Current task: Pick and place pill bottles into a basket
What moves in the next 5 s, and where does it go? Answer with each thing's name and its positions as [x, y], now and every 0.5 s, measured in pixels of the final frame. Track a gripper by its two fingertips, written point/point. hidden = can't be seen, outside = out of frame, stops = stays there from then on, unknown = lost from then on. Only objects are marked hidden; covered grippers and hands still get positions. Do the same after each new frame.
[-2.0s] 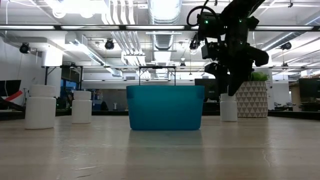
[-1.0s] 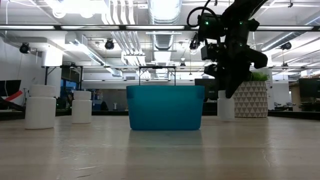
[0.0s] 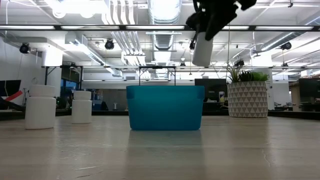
white pill bottle: [203, 50] [193, 56] hidden hidden hidden hidden hidden hidden hidden hidden hidden
robot's right gripper: [205, 41]/[198, 44] [197, 44]/[188, 48] [185, 64]/[177, 66] [178, 89]/[170, 90] [176, 95]/[167, 95] [181, 99]/[170, 100] [182, 100]/[170, 100] [180, 85]/[168, 87] [172, 47]/[164, 52] [152, 39]/[149, 46] [158, 25]/[153, 33]

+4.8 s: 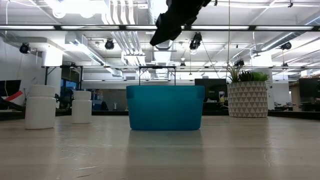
robot's right gripper: [156, 36]/[151, 43] [174, 16]/[171, 21] [189, 7]/[187, 11] [188, 10]/[186, 13] [188, 12]/[187, 15] stops

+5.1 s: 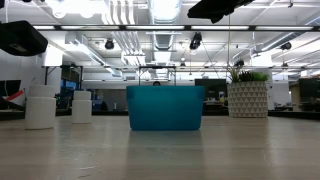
white pill bottle: hidden hidden hidden [47, 13] [86, 21] [108, 27] [126, 17] [130, 10] [131, 12] [142, 4] [153, 0]
robot's left gripper: outside outside [8, 16]/outside [64, 4]/outside [95, 12]/[84, 1] [113, 27]/[106, 20] [131, 9]/[125, 2] [131, 7]/outside [132, 6]/outside [141, 5]/outside outside
robot's right gripper: [188, 13]/[187, 16] [188, 13]/[187, 16] [188, 13]/[187, 16] [188, 13]/[187, 16] [188, 13]/[187, 15] [188, 13]/[188, 15] [188, 13]/[187, 15] [188, 12]/[188, 15] [188, 12]/[187, 15] outside outside

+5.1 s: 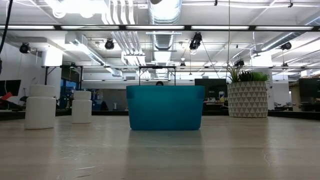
white pill bottle: [155, 0] hidden [146, 2] [139, 13] [151, 47] [151, 53] [151, 59] [152, 67] [153, 75] [152, 81] [149, 90]
robot's left gripper: outside outside outside [139, 13]/[138, 3] [151, 43]/[152, 38] [154, 46]/[155, 42] [154, 52]/[155, 47] [152, 62]/[153, 58] [153, 70]/[154, 66] [154, 74]/[155, 70] [149, 84]/[150, 81]

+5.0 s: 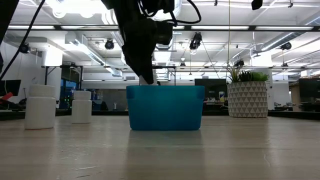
robot's left gripper: [149, 84]/[150, 81] [151, 97]/[151, 95] [151, 97]/[152, 95] [153, 94]/[155, 91] [162, 47]/[165, 36] [130, 5]/outside [101, 6]/outside [77, 31]/[64, 14] [63, 56]/[48, 42] [56, 76]/[41, 66] [52, 85]/[37, 77]

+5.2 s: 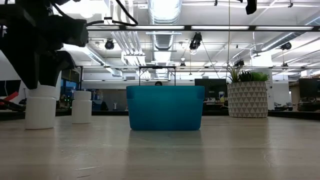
white pill bottle: [41, 107] [43, 106] [45, 106] [59, 88] [73, 69] [94, 59] [116, 50] [137, 44] [153, 46] [166, 49] [174, 57]
robot's left gripper: [50, 90]/[34, 82] [53, 95]/[39, 88] [51, 103]/[41, 99] [56, 98]/[46, 93] [79, 71]/[73, 64] [93, 43]/[87, 34] [118, 46]/[113, 37] [142, 45]/[139, 37] [154, 47]/[151, 38] [167, 54]/[165, 45] [173, 62]/[172, 54]

